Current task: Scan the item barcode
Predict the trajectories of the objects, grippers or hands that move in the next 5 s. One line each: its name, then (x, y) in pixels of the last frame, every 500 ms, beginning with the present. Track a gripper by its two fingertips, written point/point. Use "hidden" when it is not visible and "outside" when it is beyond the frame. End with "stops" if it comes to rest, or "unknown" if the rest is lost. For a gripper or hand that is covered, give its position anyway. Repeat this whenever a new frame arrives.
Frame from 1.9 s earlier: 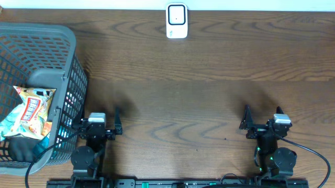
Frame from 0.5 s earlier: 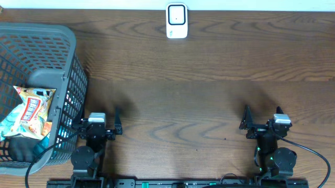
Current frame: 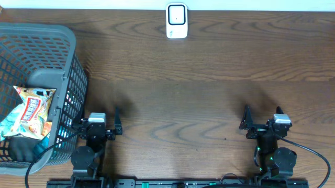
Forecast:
robot's left gripper: (87, 106)/(116, 108) (87, 106)/(116, 108) (92, 105)/(120, 108) (88, 96)/(119, 102) (91, 74)/(120, 75) (91, 73)/(120, 75) (87, 61)/(117, 62) (88, 44)/(120, 51) (20, 26)/(60, 12) outside/(16, 56) (25, 112)/(16, 86)

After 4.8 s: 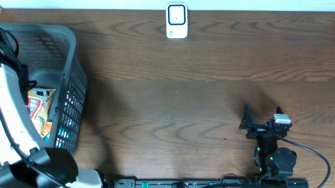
yellow snack bag: (30, 112) (30, 112) (31, 111) (33, 110) (34, 66) (36, 19) (137, 45) (160, 70) (162, 85) stops
robot's left gripper: (18, 114)/(17, 85) (29, 116)/(15, 94) (33, 118)/(22, 101) (35, 108)/(35, 107) outside (23, 12)/(23, 11) (146, 42)/(147, 42) (162, 73)/(163, 73) (150, 81)/(173, 80) (132, 65)/(160, 64) (92, 67)/(127, 64)

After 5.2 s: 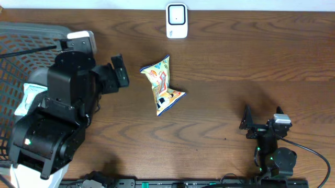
blue mouthwash bottle: hidden hidden (43, 144) (43, 144) hidden hidden hidden hidden (22, 81) (100, 46) (172, 60)
small orange packet: hidden hidden (47, 127) (47, 127) hidden hidden hidden hidden (50, 121) hidden (50, 121)
robot's left gripper: (83, 61)/(120, 56) (34, 66)/(71, 48) (12, 123)/(18, 90) (46, 139)/(43, 113) (60, 145)/(55, 126) (59, 141)/(56, 127) (55, 139)/(55, 125) (29, 118)/(30, 101) (5, 71)/(5, 54) (99, 44)/(107, 34) (176, 66)/(189, 62)

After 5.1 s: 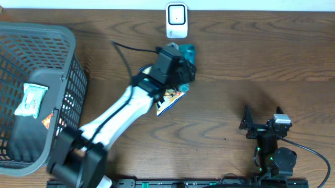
blue mouthwash bottle: (186, 66) (188, 86) (188, 88) stops
robot's left gripper: (182, 72)/(195, 68) (183, 89)/(195, 86) (178, 93)/(198, 89) (167, 82)/(190, 79) (109, 60)/(136, 49) (68, 83)/(95, 66) (72, 91)/(99, 74) (85, 77)/(111, 63) (4, 95)/(27, 66) (44, 140)/(50, 114) (61, 137)/(54, 114)

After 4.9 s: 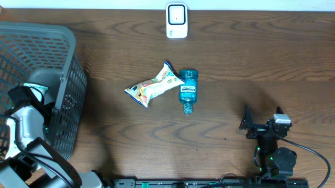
small orange packet: hidden hidden hidden (40, 38) (131, 61) (142, 80) (152, 99) (156, 107) stops
robot's left gripper: (62, 138)/(55, 115) (56, 123)/(55, 119) (48, 118)/(48, 116) (36, 43)/(36, 42) (146, 87)/(148, 86) (163, 103)/(165, 102) (150, 106)/(173, 103) (132, 91)/(159, 84) (107, 92)/(134, 82) (94, 82)/(123, 70) (86, 74)/(117, 62)

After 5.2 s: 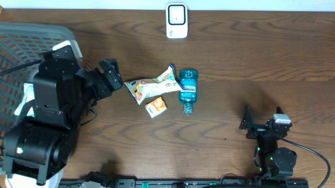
small green and white pack: hidden hidden hidden hidden hidden hidden hidden hidden (92, 46) (155, 84) (173, 101)
robot's left gripper: (83, 73)/(114, 61) (12, 77)/(46, 51) outside/(14, 73) (32, 97)/(51, 74) (56, 101)/(75, 83) (65, 112)/(83, 95) (64, 107)/(74, 98) (25, 86)/(33, 73) (91, 52)/(103, 44) (159, 84)/(172, 81) (171, 101)/(183, 98)

